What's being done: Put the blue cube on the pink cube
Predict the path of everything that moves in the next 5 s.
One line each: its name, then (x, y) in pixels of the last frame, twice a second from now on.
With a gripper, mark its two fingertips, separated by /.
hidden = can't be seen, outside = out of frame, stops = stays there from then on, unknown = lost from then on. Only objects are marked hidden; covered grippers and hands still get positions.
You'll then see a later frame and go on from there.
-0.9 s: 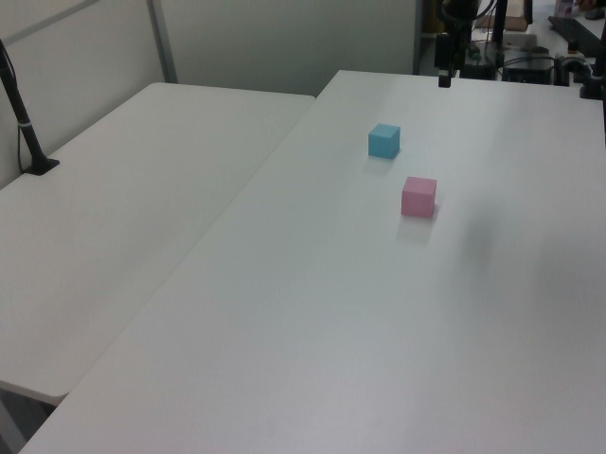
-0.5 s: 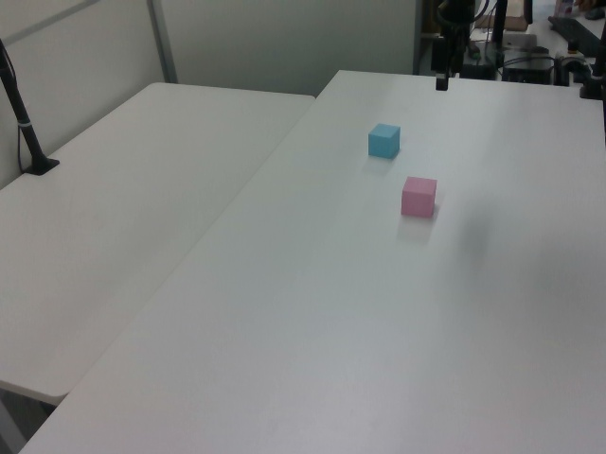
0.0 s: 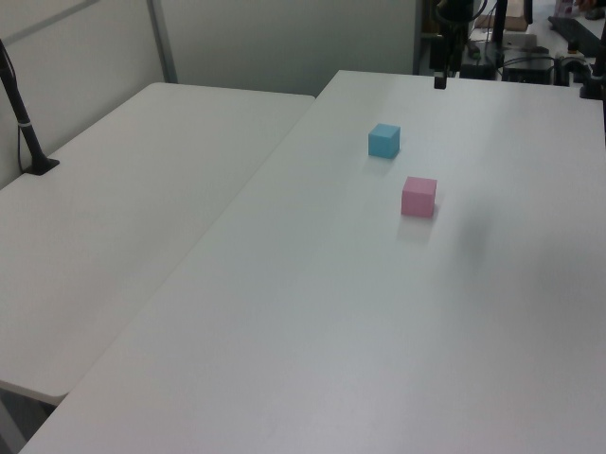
blue cube: (383, 141) (383, 141) (383, 141) (383, 141) (383, 141) (374, 127) (378, 113) (406, 138) (422, 163) (424, 170) (424, 173)
gripper: (455, 71)/(441, 88) (440, 66)/(423, 82) (424, 82)/(406, 98) (411, 107)/(394, 124) (392, 131)/(376, 149) (376, 131)/(364, 142) (378, 103)/(366, 114) (404, 140)/(396, 153) (422, 165)/(416, 180) (424, 161)/(416, 181) (426, 149)/(416, 170)

